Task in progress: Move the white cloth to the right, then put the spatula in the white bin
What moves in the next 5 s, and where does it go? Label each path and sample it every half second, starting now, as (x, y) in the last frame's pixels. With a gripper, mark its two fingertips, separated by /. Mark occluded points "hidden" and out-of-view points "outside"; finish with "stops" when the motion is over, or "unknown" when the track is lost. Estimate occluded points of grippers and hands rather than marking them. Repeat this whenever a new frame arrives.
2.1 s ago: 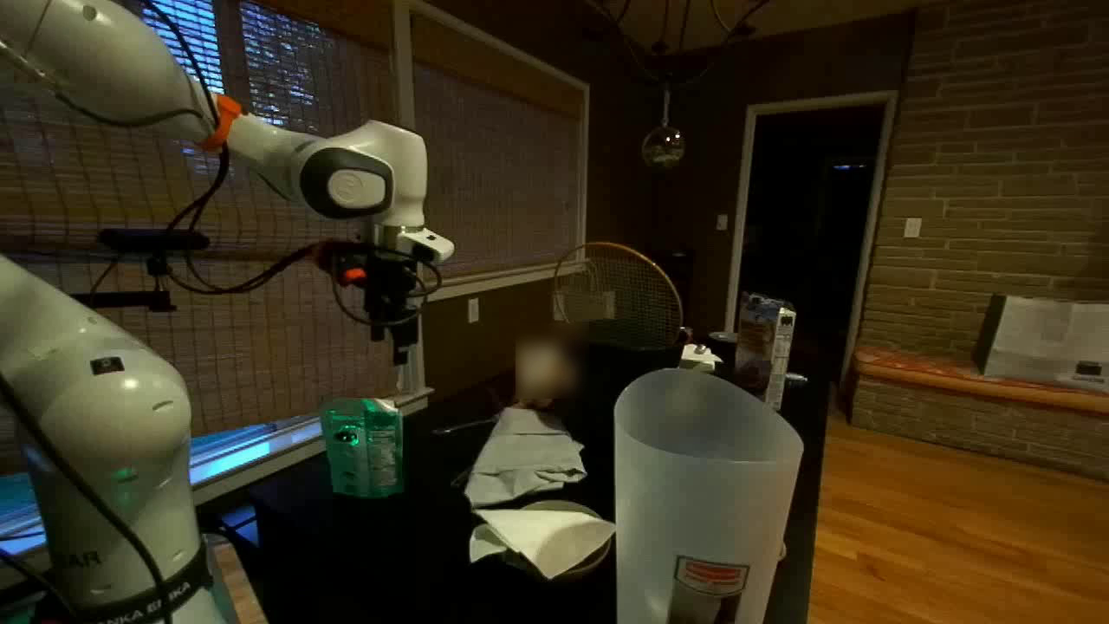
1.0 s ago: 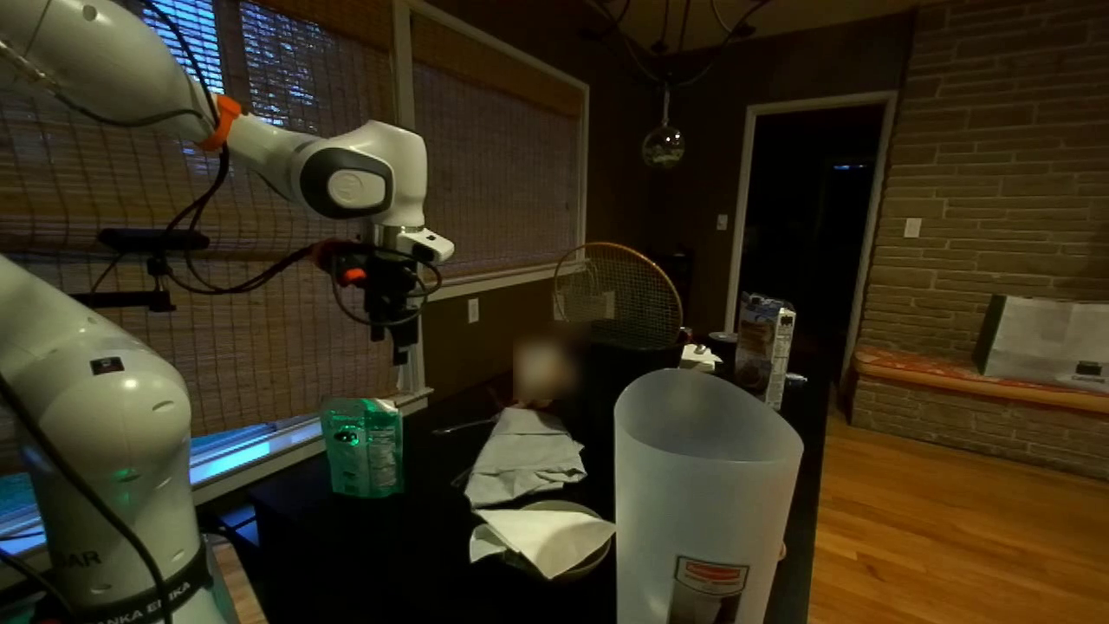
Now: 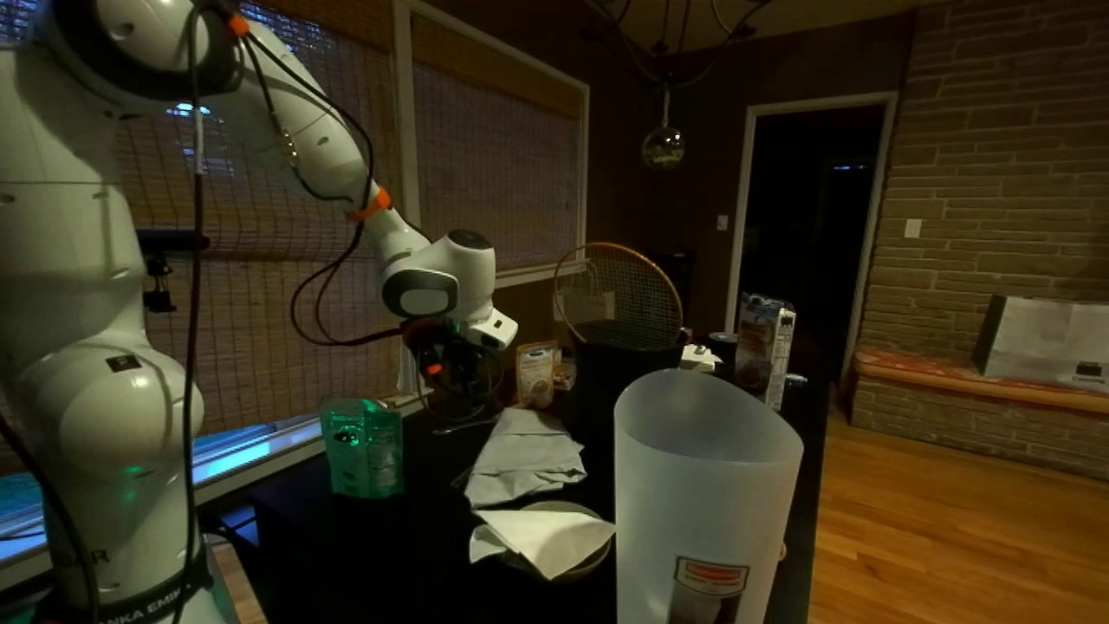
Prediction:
white cloth: (525, 458) (525, 458) (525, 458) (525, 458) (525, 458) (525, 458) (526, 458) (527, 457) (530, 452) (552, 452) (583, 460)
gripper: (473, 413)/(457, 385) (477, 412)/(462, 384) (474, 428)/(457, 403) (508, 429)/(483, 418) (514, 427)/(488, 418) (515, 423)/(486, 423) (514, 440)/(491, 440) (514, 437)/(506, 437) (530, 421)/(528, 420) (552, 414)/(550, 413) (608, 421)/(606, 420)

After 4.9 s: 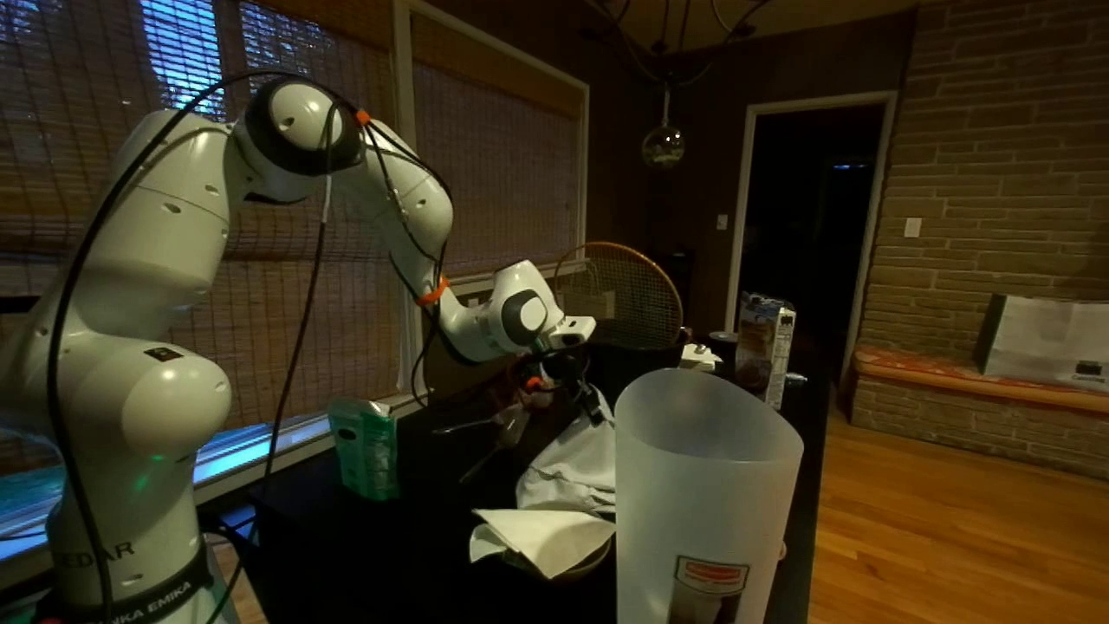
white cloth: (579, 458) (602, 475) stops
gripper: (598, 420)/(596, 419) (633, 435)/(631, 434) (613, 440)/(607, 433) (572, 426)/(558, 417) (538, 428)/(516, 417) (510, 435)/(480, 421) (518, 447)/(489, 435) (521, 453)/(494, 442) (520, 453)/(492, 443) (511, 453)/(492, 448) (506, 452)/(502, 452)

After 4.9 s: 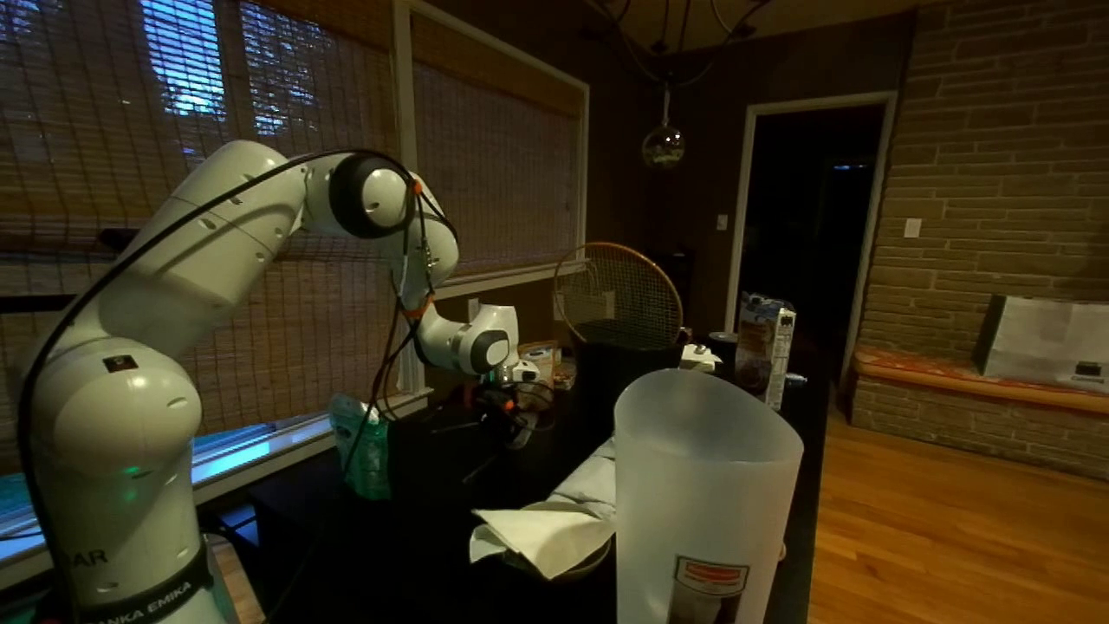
metal spatula: (502, 449) (496, 419) (489, 389) (489, 361) (515, 337) (542, 313) (585, 269) (643, 208) (693, 199) (730, 267) (688, 341)
gripper: (506, 453)/(502, 452) (521, 430)/(517, 429) (504, 391)/(500, 390) (493, 358)/(489, 358) (523, 330)/(519, 329) (536, 331)/(532, 329) (586, 315)/(583, 314) (649, 265)/(646, 264) (708, 183)/(706, 184) (741, 289)/(741, 287) (686, 378)/(687, 374)

